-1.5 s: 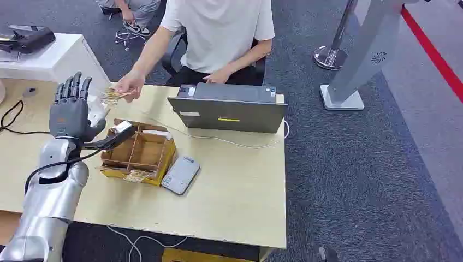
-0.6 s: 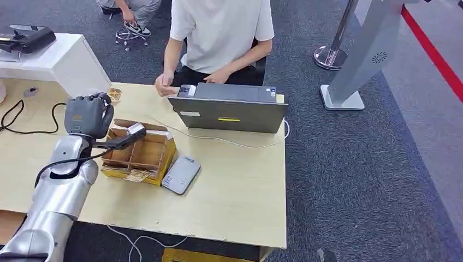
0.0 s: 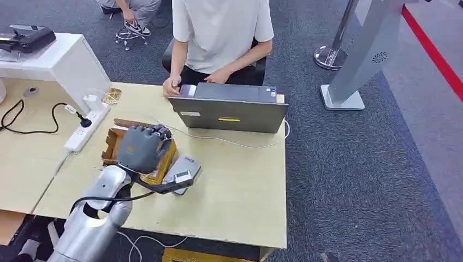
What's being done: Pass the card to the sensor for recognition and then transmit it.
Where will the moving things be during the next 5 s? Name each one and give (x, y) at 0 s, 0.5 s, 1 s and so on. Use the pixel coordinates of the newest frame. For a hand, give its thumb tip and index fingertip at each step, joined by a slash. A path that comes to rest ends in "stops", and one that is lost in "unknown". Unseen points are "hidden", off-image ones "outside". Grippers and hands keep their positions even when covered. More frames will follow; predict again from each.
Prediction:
gold patterned card: (163, 140) (170, 154) (176, 167) (178, 163) (161, 123) (137, 93) (139, 95) (137, 99) stops
left robot hand: (169, 141)/(169, 135) (174, 154)/(174, 147) (180, 167)/(179, 159) (181, 164)/(181, 156) (164, 125)/(164, 118) (137, 97)/(136, 89) (139, 112)/(140, 70) (157, 174)/(167, 135) (155, 206)/(163, 166) (123, 192)/(124, 153) (122, 187)/(124, 151)
human hand on the left: (174, 86)/(179, 93) (174, 86)/(179, 93) (174, 86)/(179, 93) (173, 86)/(179, 93) (146, 86)/(156, 96) (139, 90)/(138, 96) (139, 93)/(142, 101) (145, 94)/(138, 98) (174, 87)/(180, 93) (171, 88)/(177, 94) (169, 87)/(176, 94)

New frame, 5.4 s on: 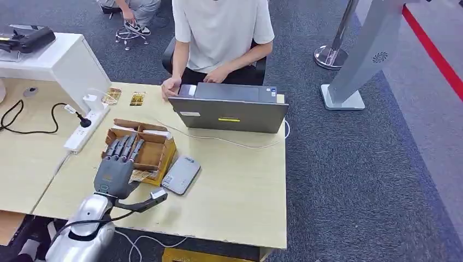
gold patterned card: (137, 175) (137, 175) (137, 175) (139, 174) (140, 173) (143, 170) (145, 166) (146, 159) (148, 136) (130, 90) (138, 101)
left robot hand: (138, 182)/(143, 140) (150, 177)/(154, 140) (151, 177)/(153, 140) (150, 177)/(151, 140) (150, 175)/(149, 139) (146, 172)/(145, 146) (143, 168)/(141, 153) (143, 162)/(141, 154) (144, 139)/(141, 132) (120, 97)/(115, 88) (115, 121)/(101, 96)
human hand on the left: (169, 88)/(176, 95) (170, 88)/(177, 94) (169, 88)/(176, 95) (170, 88)/(177, 94) (170, 88)/(177, 95) (170, 88)/(177, 94) (170, 88)/(176, 94) (160, 88)/(166, 96) (141, 87)/(139, 99) (123, 75)/(131, 101) (133, 89)/(135, 111)

